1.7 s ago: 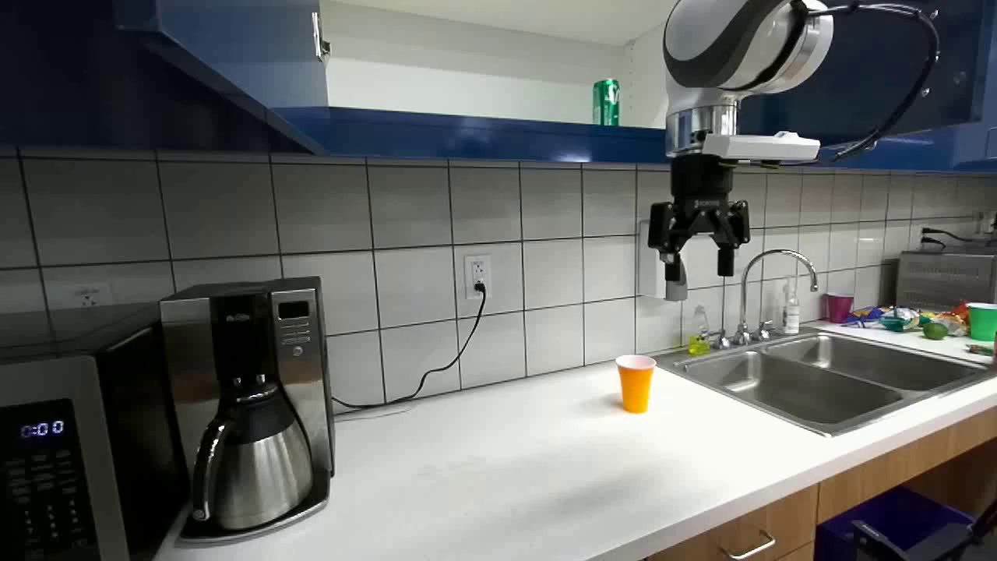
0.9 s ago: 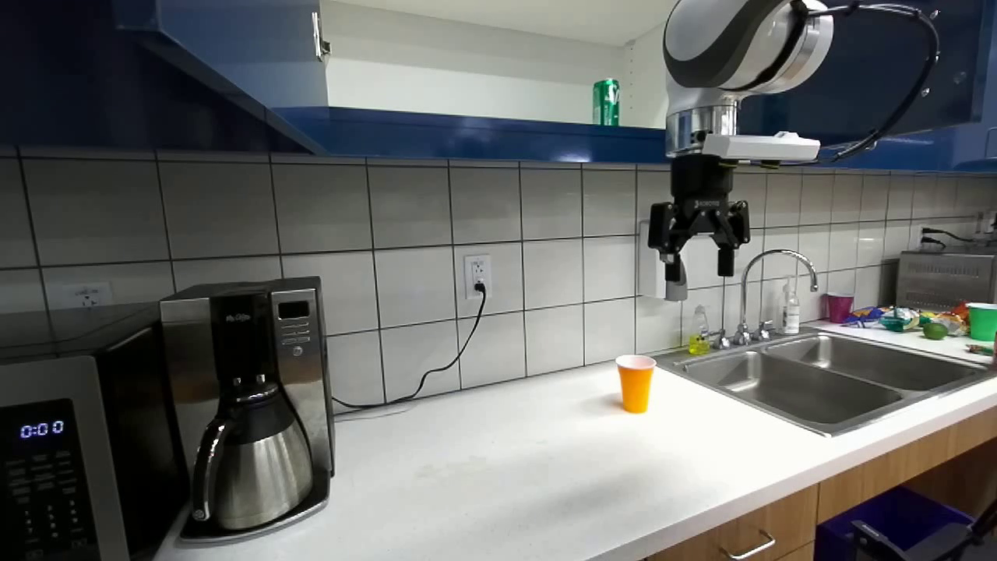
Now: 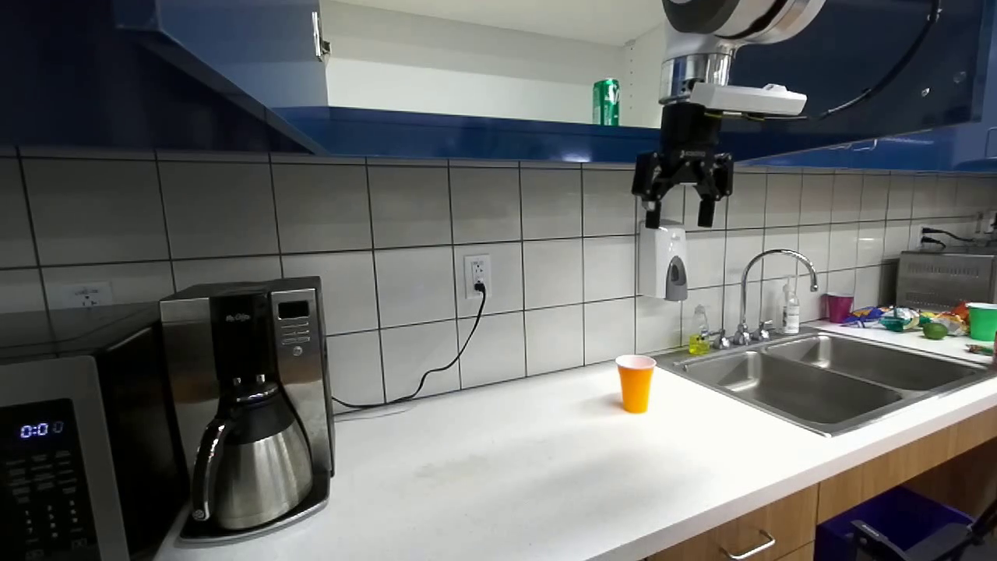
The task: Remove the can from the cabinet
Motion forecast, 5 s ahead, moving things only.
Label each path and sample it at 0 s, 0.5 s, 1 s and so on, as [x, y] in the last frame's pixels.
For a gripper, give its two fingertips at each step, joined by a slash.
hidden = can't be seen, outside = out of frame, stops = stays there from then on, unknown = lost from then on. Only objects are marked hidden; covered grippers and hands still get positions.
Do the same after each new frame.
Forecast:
gripper: [702, 227]/[655, 229] [700, 190]/[652, 191] [688, 154]/[640, 152] [668, 139]/[622, 136] [663, 120]/[619, 116] [655, 108]/[612, 104] [639, 102]/[598, 98] [627, 103]/[588, 99] stops

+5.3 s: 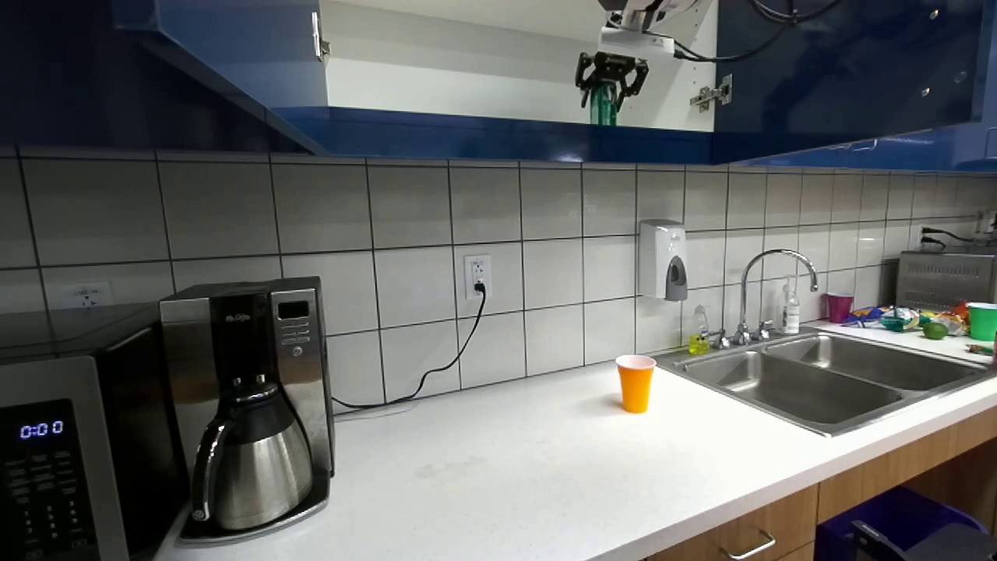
green soda can: [604, 104] [602, 105] [602, 102] [603, 91] [604, 79] [615, 88] [624, 104] [632, 134] [639, 168] [635, 210] [628, 254]
gripper: [616, 109]/[585, 106] [613, 111]/[588, 108] [610, 110]/[585, 108] [605, 93]/[580, 90] [616, 84]/[589, 80] [625, 94]/[596, 90] [634, 107]/[604, 102] [646, 138]/[615, 133] [650, 176]/[619, 171] [645, 220]/[615, 216] [638, 263]/[608, 261]

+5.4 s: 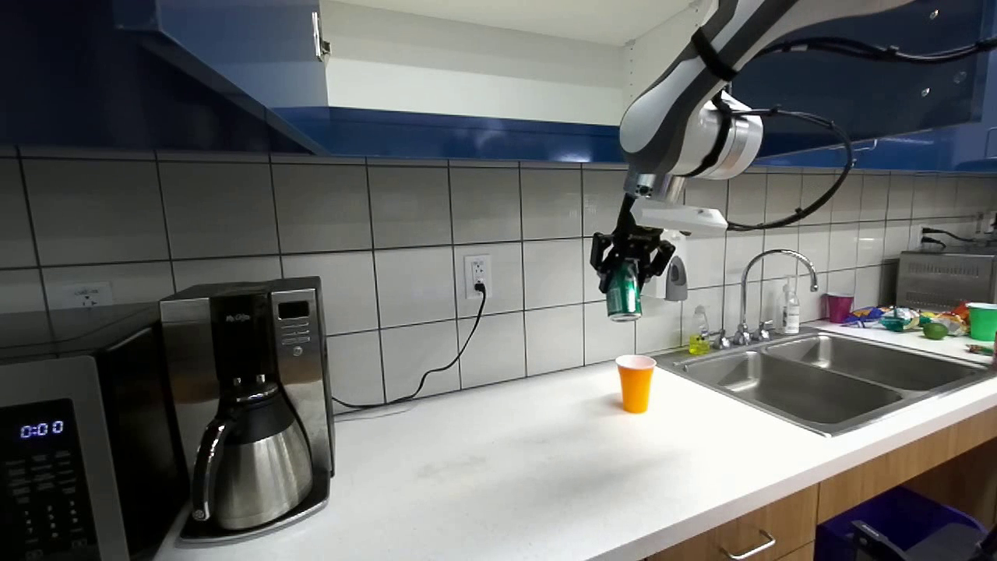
green soda can: [623, 288] [619, 317] [615, 346] [618, 369] [620, 391] [618, 402] [608, 402] [599, 406] [593, 392] [589, 392] [586, 396]
gripper: [633, 293]/[605, 292] [630, 321]/[602, 321] [626, 348]/[598, 348] [629, 372]/[601, 372] [631, 391]/[604, 393] [629, 404]/[602, 407] [618, 402]/[592, 404] [609, 405]/[584, 409] [602, 390]/[578, 394] [598, 389]/[575, 393] [596, 398]/[572, 401]

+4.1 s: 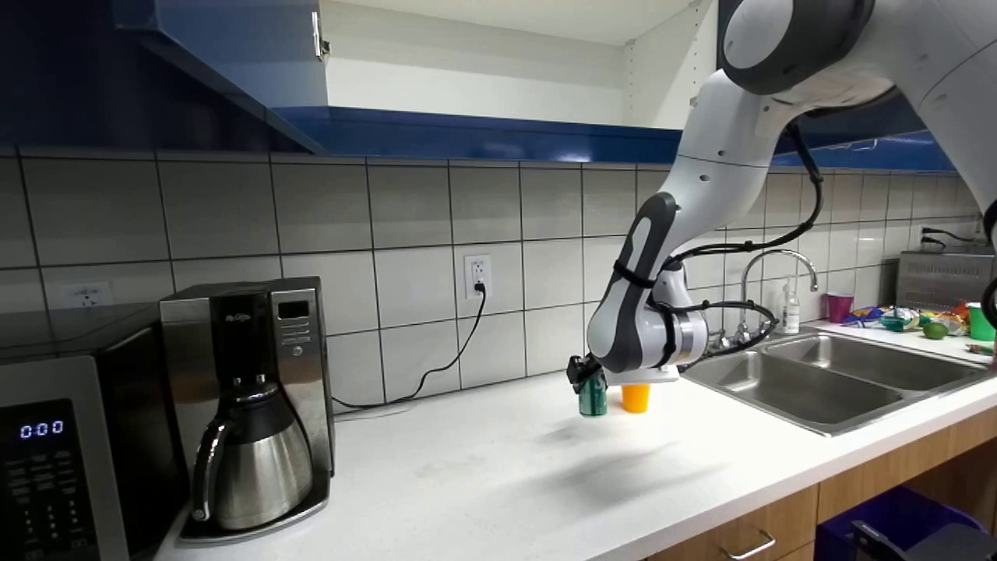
green soda can: [592, 390] [589, 393] [585, 396] [582, 400] [579, 405] stops
gripper: [601, 389]/[577, 392] [598, 390]/[575, 394] [595, 399]/[572, 402] [590, 399]/[567, 402] [588, 405]/[565, 407] [591, 402]/[559, 406] [600, 398]/[565, 403] [617, 392]/[580, 397] [627, 371]/[589, 378] [636, 342]/[597, 348] [646, 314]/[605, 319]

